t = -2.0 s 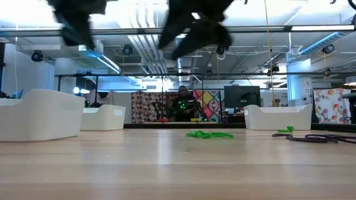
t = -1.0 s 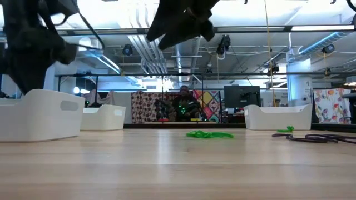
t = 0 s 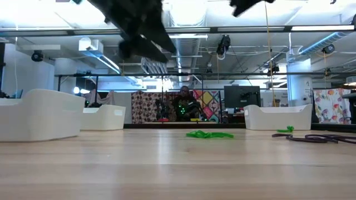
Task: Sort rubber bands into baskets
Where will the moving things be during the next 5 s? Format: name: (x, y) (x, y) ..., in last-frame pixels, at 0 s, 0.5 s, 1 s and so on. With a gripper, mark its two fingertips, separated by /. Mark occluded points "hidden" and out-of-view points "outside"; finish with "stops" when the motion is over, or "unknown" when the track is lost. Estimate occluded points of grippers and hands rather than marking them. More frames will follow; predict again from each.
green rubber band: (199, 134) (199, 134) (199, 134) (202, 131) (197, 105) (150, 66) (137, 112) (132, 132) (133, 134) (134, 130) (132, 103)
green rubber band: (204, 134) (204, 134) (204, 134) (204, 132) (192, 110) (141, 70) (122, 114) (116, 133) (118, 135) (121, 136) (123, 137)
robot's left gripper: (168, 62)/(175, 54) (193, 107)/(199, 102) (193, 128)/(197, 127) (195, 135)/(198, 134) (202, 86)/(202, 86) (135, 55)/(135, 55) (121, 108)/(121, 108) (131, 124)/(132, 123) (132, 124)/(133, 123) (142, 132)/(140, 134) (153, 137)/(152, 138)
robot's right gripper: (233, 7)/(236, 15) (254, 4)/(256, 13) (259, 5)/(263, 15) (257, 5)/(261, 14) (255, 7)/(257, 14) (238, 34)/(244, 33) (197, 15)/(204, 21) (187, 2)/(194, 12) (186, 6)/(194, 18) (178, 20)/(188, 32) (178, 13)/(187, 26)

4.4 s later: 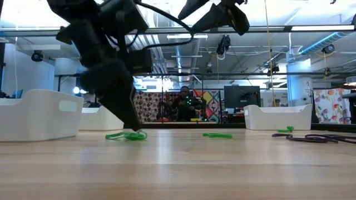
green rubber band: (134, 136) (132, 109) (130, 82) (128, 55) hidden hidden hidden hidden hidden hidden hidden
green rubber band: (120, 136) (123, 137) (125, 137) stops
robot's left gripper: (139, 128)/(138, 129) (155, 137)/(154, 138) (156, 119)/(156, 119) (132, 49)/(132, 49) (57, 80)/(57, 80) (27, 118)/(27, 118) (35, 88)/(31, 83) (108, 38)/(109, 26) (119, 81)/(122, 73) (116, 120)/(122, 117) (114, 141)/(118, 142)
robot's right gripper: (180, 21)/(190, 32) (177, 14)/(186, 26) (180, 14)/(189, 27) (183, 20)/(192, 31) (181, 15)/(190, 27) (180, 10)/(191, 25) (179, 7)/(190, 22) outside/(194, 12) (215, 10)/(222, 19) (216, 11)/(223, 21) (217, 14)/(224, 23)

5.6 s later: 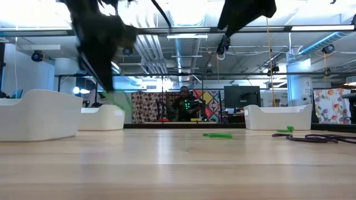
green rubber band: (116, 102) (24, 84) hidden hidden hidden hidden hidden hidden hidden hidden hidden
green rubber band: (217, 136) (217, 136) (217, 136) (217, 136) (217, 136) (217, 136) (217, 136) (217, 136) (216, 134) (190, 109) (155, 115)
robot's left gripper: (110, 89)/(110, 89) (24, 74)/(24, 74) (8, 113)/(9, 114) (43, 61)/(51, 62) (143, 41)/(157, 23) (172, 67)/(181, 49) (206, 97)/(214, 88) (219, 133)/(229, 131) (208, 147)/(211, 148) (186, 101)/(186, 101) (108, 51)/(108, 51)
robot's right gripper: (221, 31)/(227, 36) (210, 47)/(218, 51) (212, 45)/(218, 50) (217, 23)/(223, 32) (217, 16)/(223, 25) outside/(227, 4) outside outside outside outside outside

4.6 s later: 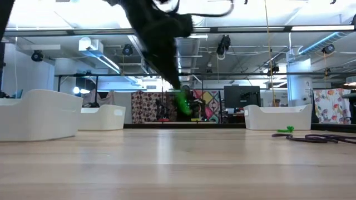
green rubber band: (183, 102) (148, 118) (112, 134) (105, 137) (109, 135) (108, 133) (94, 123) (33, 78) hidden hidden hidden
robot's left gripper: (176, 86)/(176, 86) (81, 59)/(81, 59) (72, 67)/(72, 67) (113, 98)/(112, 95) (112, 137)/(105, 141) (109, 148)/(108, 149) (105, 113)/(105, 113) (39, 55)/(39, 55) (33, 109)/(33, 109) (35, 97)/(36, 97) outside

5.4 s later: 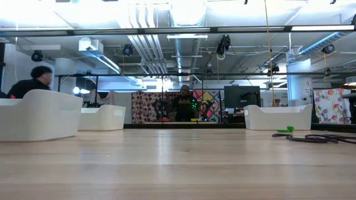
black rubber band: hidden hidden hidden hidden hidden hidden hidden (6, 12) (22, 55) (49, 87) (78, 98)
robot's left gripper: outside outside outside outside outside outside outside outside outside (108, 54)/(108, 54) (107, 78)/(107, 78)
robot's right gripper: outside outside outside outside/(235, 2) outside/(234, 6) (226, 1)/(234, 7) outside/(233, 6) outside/(232, 6) outside/(231, 5) outside/(230, 3) (241, 3)/(244, 9)

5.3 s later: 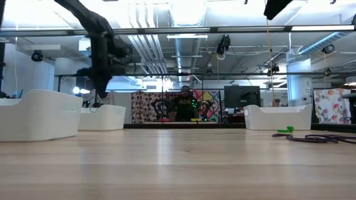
black rubber band: (294, 137) (294, 137) (294, 137) (294, 137) (294, 137) (294, 138) (290, 138) (230, 127) (184, 121) (182, 127) (184, 131)
robot's left gripper: (101, 96)/(101, 96) (93, 113)/(94, 113) (113, 88)/(119, 84) (178, 43)/(179, 34) (166, 39)/(165, 28) (166, 42)/(165, 32) (167, 44)/(167, 36) (162, 29)/(161, 22) (139, 15)/(137, 7) (152, 47)/(153, 40) (164, 94)/(168, 90)
robot's right gripper: (267, 17)/(269, 19) (262, 16)/(266, 18) (252, 20)/(258, 22) (271, 65)/(279, 65) (291, 129)/(304, 128) (271, 137)/(280, 137) (269, 139)/(269, 139) (213, 113)/(213, 113) (167, 88)/(167, 88) (183, 105)/(187, 107) (202, 67)/(211, 72)

